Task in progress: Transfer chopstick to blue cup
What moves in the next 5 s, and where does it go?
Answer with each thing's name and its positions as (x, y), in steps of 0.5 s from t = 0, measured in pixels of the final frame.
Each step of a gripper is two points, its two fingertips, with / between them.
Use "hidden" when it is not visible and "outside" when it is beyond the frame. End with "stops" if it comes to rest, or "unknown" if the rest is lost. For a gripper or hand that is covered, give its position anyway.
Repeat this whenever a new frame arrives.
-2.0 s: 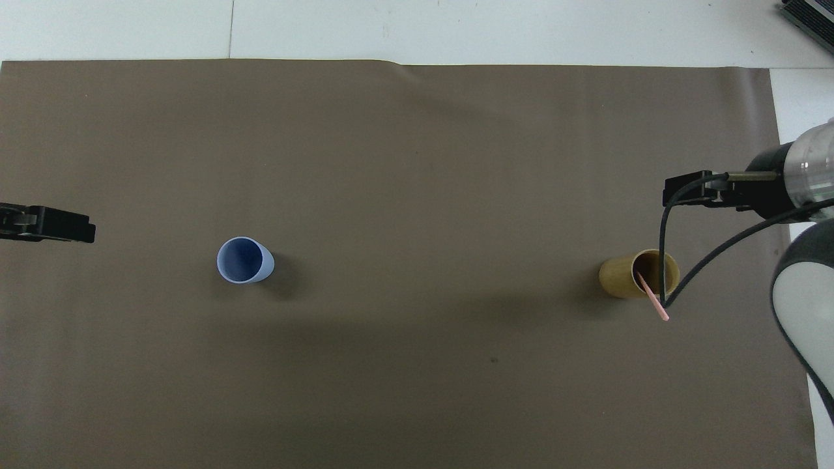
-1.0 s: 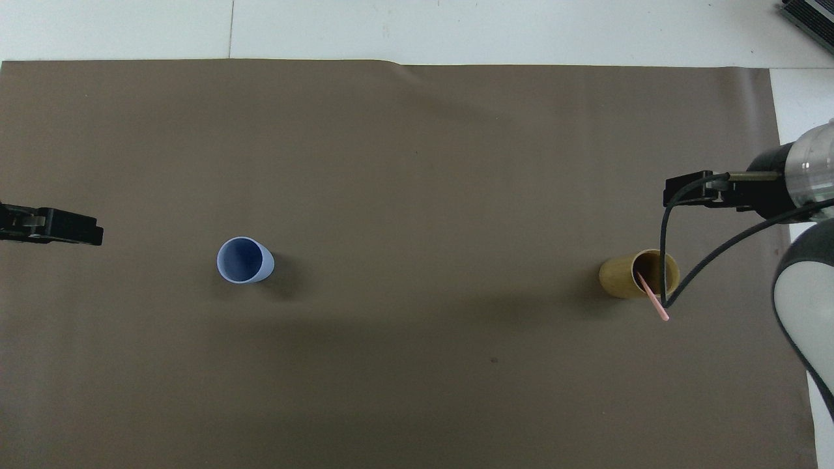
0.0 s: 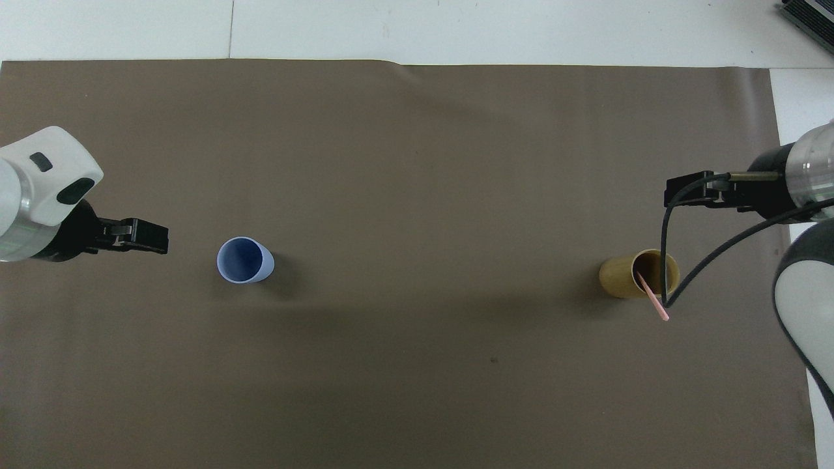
blue cup: (245, 261) (245, 261) (245, 261) (247, 259) (262, 254) (315, 257) (382, 276) (400, 282) (408, 279) (407, 276) (402, 269)
robot's left gripper: (160, 244)/(94, 245) (205, 244)/(147, 248) (234, 250)/(184, 255) (243, 262)/(222, 264) (233, 248)/(230, 248) (297, 253)/(294, 253) (363, 273)/(360, 273) (383, 279)/(381, 279) (387, 274)/(385, 274) (386, 273)/(384, 273) (397, 270)/(370, 270)
robot's right gripper: (737, 203)/(669, 198) (738, 203)/(670, 199) (741, 203)/(673, 198) (745, 204)/(677, 199) (724, 233)/(660, 228) (719, 275)/(659, 268) (702, 312)/(644, 307) (692, 316)/(640, 312) (678, 316)/(644, 314) (669, 302)/(651, 301) (666, 306)/(651, 305)

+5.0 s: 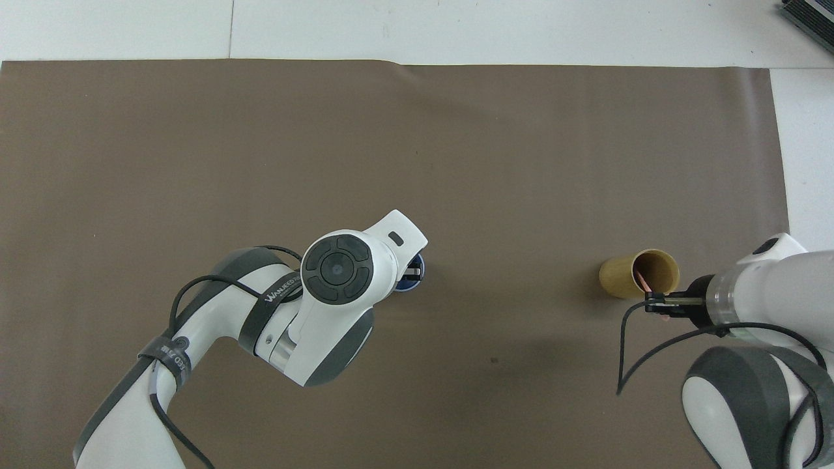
pink chopstick: (650, 293) (640, 285) (654, 272) (666, 280) (672, 272) (621, 286) (505, 287) (407, 280) (403, 279) (416, 271) (421, 268)
tan cylindrical cup: (640, 274) (626, 267) (628, 257) (628, 257) (628, 257) (628, 257) hidden hidden hidden hidden hidden
robot's left gripper: (398, 270)/(369, 270) (378, 247)/(327, 251) (256, 228)/(198, 231) (152, 230)/(92, 228) (107, 219)/(36, 216) (99, 223)/(26, 219) (72, 235)/outside stops
robot's right gripper: (666, 306)/(651, 305) (654, 314)/(648, 313) (676, 305)/(670, 304) (697, 313)/(690, 312) (708, 299)/(701, 296) (638, 303)/(633, 297) (488, 292)/(484, 285) (402, 287)/(399, 280) (391, 294)/(388, 287) (405, 284)/(402, 278) (415, 280)/(408, 267)

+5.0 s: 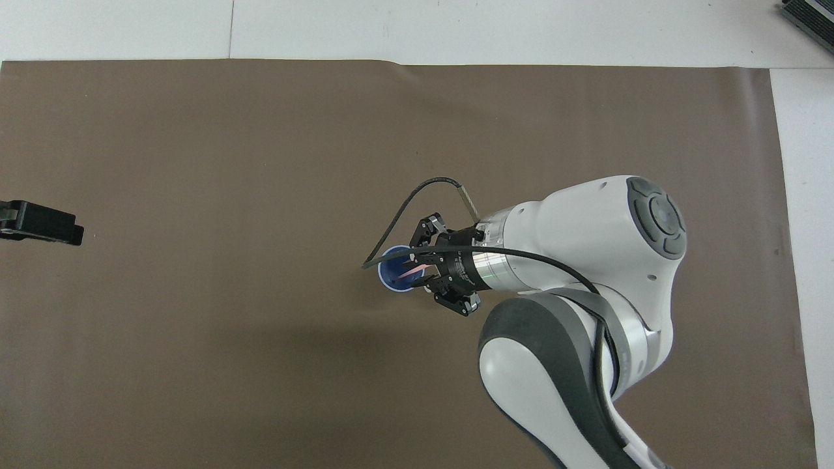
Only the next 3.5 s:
robot's right gripper: (415, 281)/(408, 265) (475, 260)/(450, 224) (604, 248)/(560, 205) (632, 236)/(577, 209) (659, 214)/(599, 197) (710, 201)/(644, 187) (753, 214)/(684, 202) (758, 215)/(689, 202)

